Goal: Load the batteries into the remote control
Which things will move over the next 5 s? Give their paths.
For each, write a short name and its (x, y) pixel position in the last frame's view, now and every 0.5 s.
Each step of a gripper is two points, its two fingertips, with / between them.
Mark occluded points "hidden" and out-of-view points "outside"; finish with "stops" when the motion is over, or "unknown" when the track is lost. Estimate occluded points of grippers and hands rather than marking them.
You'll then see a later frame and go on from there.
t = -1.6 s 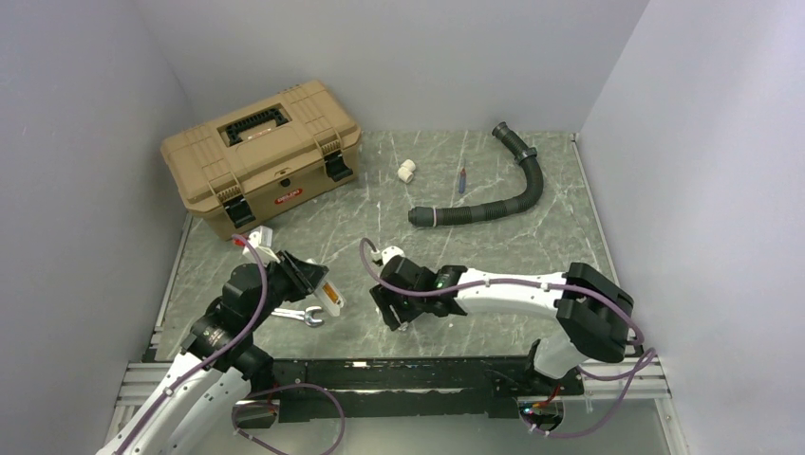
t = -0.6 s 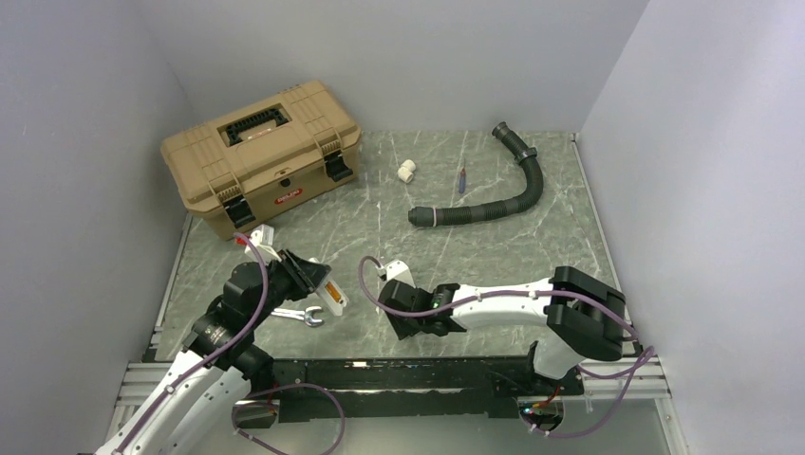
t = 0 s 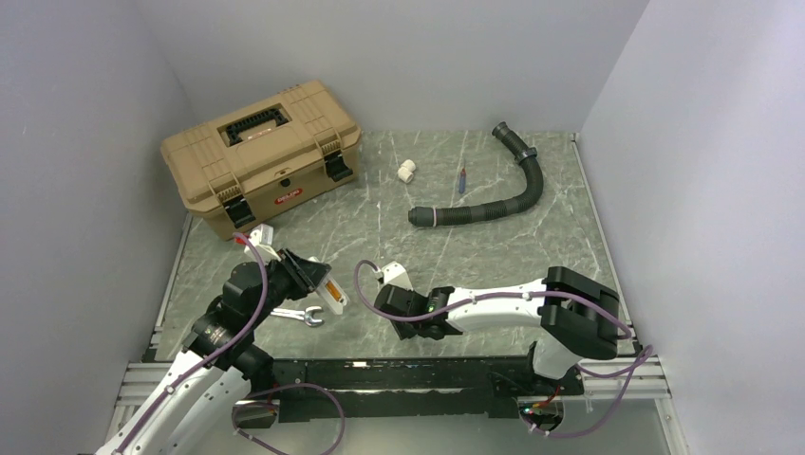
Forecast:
white remote control: (328, 288) (342, 282) (353, 275) stops
robot's left gripper: (322, 267)/(327, 265) (336, 265)/(341, 264) (346, 256)/(347, 254) (345, 250)/(345, 247) (343, 252)/(344, 250) stops
robot's right gripper: (399, 325)/(406, 321) (401, 315)/(408, 310) (380, 287)/(386, 279) (376, 271)/(382, 264) (366, 278)/(372, 270) (361, 277)/(367, 270) (360, 279)/(366, 271) (359, 282)/(365, 274) stops

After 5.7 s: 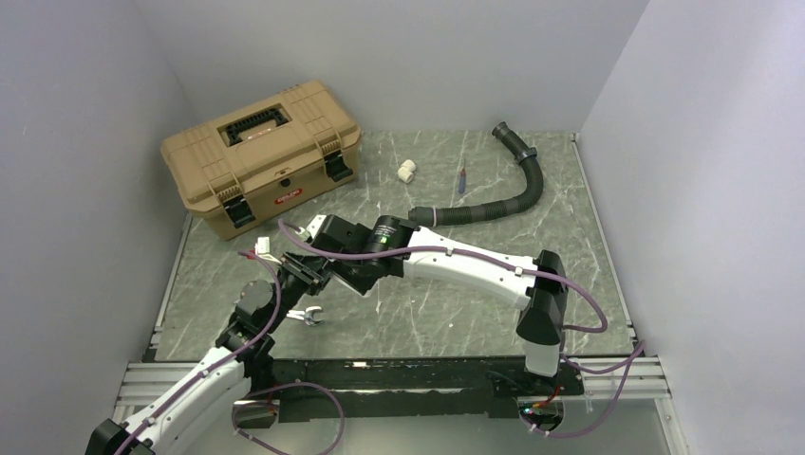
robot's right gripper: (358, 285)/(364, 277) (358, 285)/(363, 278) (357, 286)/(363, 277) (350, 288)/(359, 275) (353, 284)/(358, 277) (353, 281)/(358, 274) (350, 276)/(355, 269) (349, 278)/(355, 270) (347, 282)/(359, 267) (347, 276)/(366, 255) (359, 257)/(384, 240)

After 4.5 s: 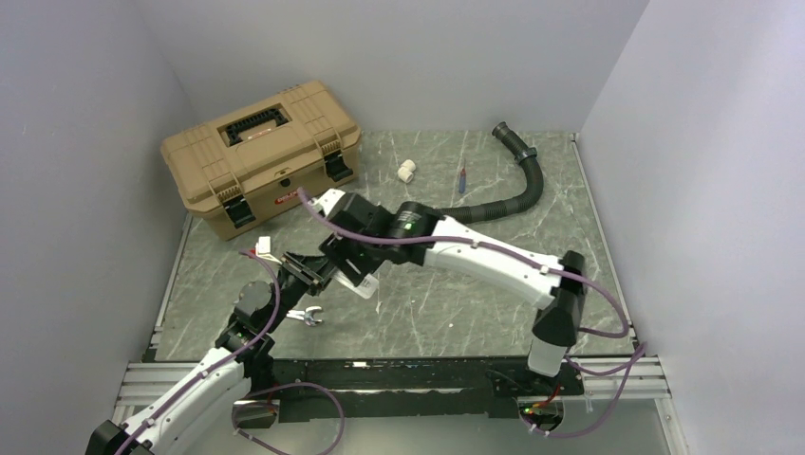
white battery cover with label: (358, 279) (359, 280) (361, 280) (362, 279) (364, 279) (365, 279) (364, 280) (364, 281) (373, 277) (394, 290) (401, 295)
robot's right gripper: (349, 273)/(369, 252) (357, 258)/(381, 241) (351, 266)/(373, 251) (348, 271)/(368, 258) (350, 274)/(365, 265) (350, 274)/(358, 269) (350, 272)/(355, 269) (351, 272)/(356, 269) (362, 265)/(367, 262) (371, 262)/(373, 261) (395, 283)/(413, 276)

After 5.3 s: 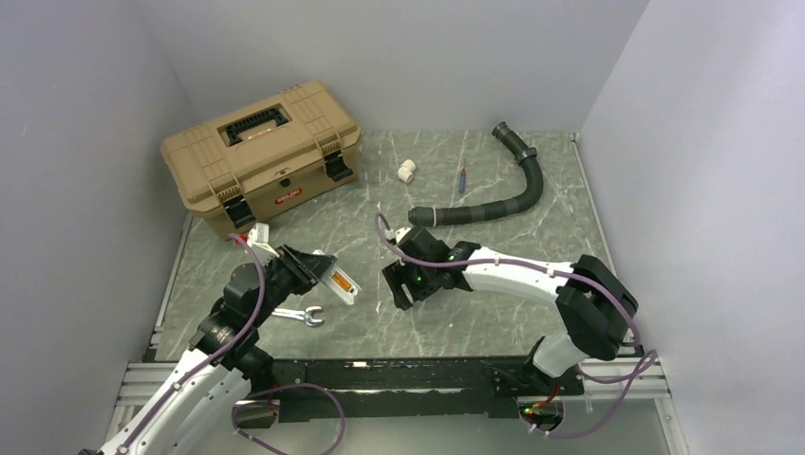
white battery cover with label: (401, 295) hidden (401, 295) hidden hidden (380, 246) hidden hidden hidden hidden hidden
robot's right gripper: (398, 303)/(419, 289) (401, 304)/(417, 291) (402, 302)/(412, 293) (402, 304)/(409, 297) (412, 301)/(417, 295) (383, 254)/(388, 247) (369, 271)/(374, 264) (361, 274)/(366, 266) (357, 274)/(361, 266) stops

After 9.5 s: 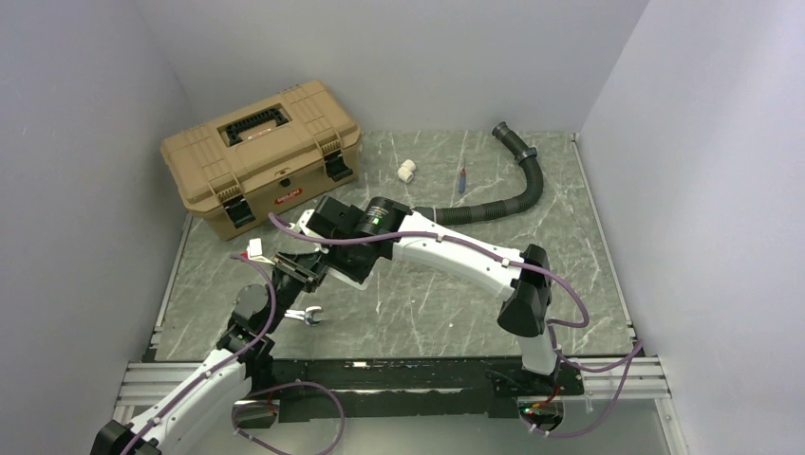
robot's right gripper: (354, 279)/(358, 271) (354, 279)/(358, 271) (346, 282)/(353, 268) (337, 284)/(351, 259) (365, 251)/(393, 229) (370, 257)/(393, 252) (362, 264)/(382, 263) (359, 272)/(375, 272) (357, 272)/(366, 273) stops

